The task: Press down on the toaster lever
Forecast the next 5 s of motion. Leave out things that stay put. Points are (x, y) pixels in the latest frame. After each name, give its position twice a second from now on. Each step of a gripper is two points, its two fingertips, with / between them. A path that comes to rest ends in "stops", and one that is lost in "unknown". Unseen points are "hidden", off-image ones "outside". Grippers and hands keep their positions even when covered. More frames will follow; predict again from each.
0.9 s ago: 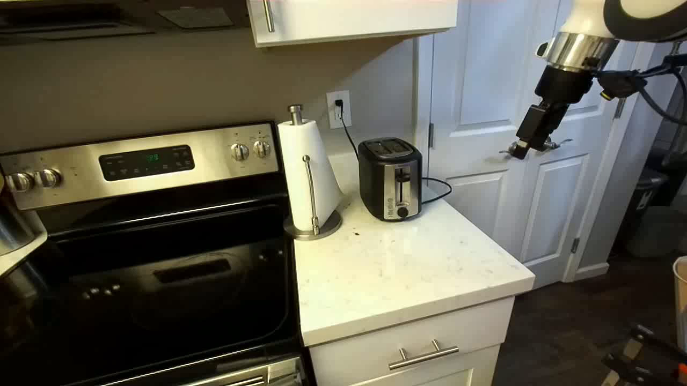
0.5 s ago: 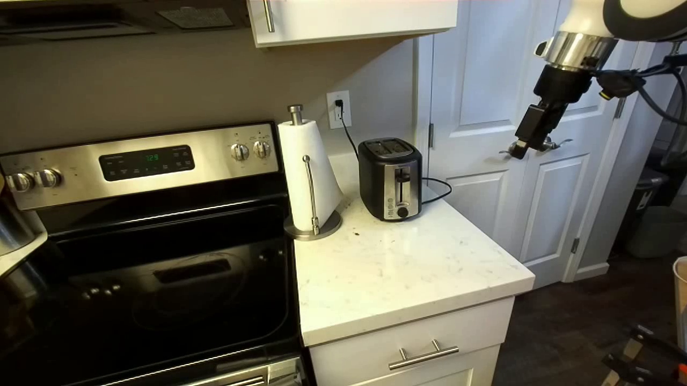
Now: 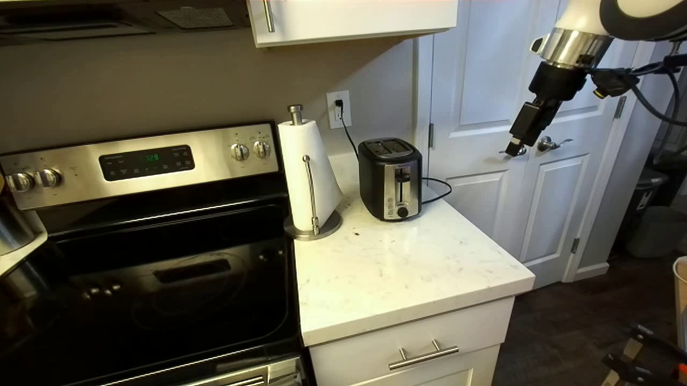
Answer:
gripper: (528, 145)/(511, 154) (495, 142)/(477, 149) (466, 148)/(445, 152) (451, 158)/(428, 161) (433, 161)/(412, 162) (413, 164)/(403, 163) (407, 166)/(406, 166) (402, 177)/(402, 177) (407, 170)/(407, 170) (404, 169)/(404, 169) (410, 179)/(409, 179)

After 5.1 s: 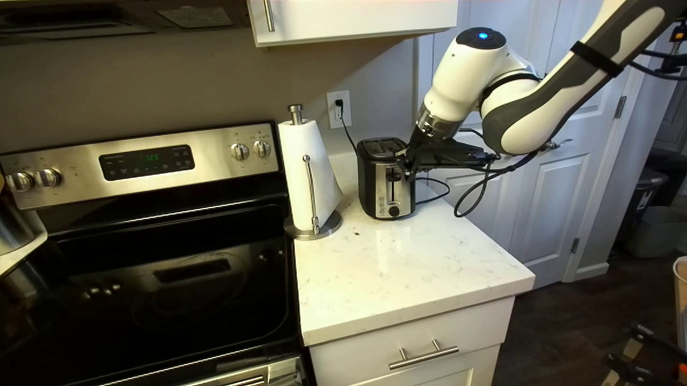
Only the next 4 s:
black toaster lever: (394, 177) (394, 177) (394, 177) (394, 180) (393, 185) (393, 190) (392, 194) (391, 198) (390, 200)
gripper: (409, 179)/(409, 179) (406, 171)/(406, 171) (402, 168)/(401, 168) (399, 172)/(399, 172) (397, 181)/(397, 181) (396, 189)/(395, 189) (386, 202)/(386, 202) (384, 220)/(383, 220) (383, 206)/(383, 206)

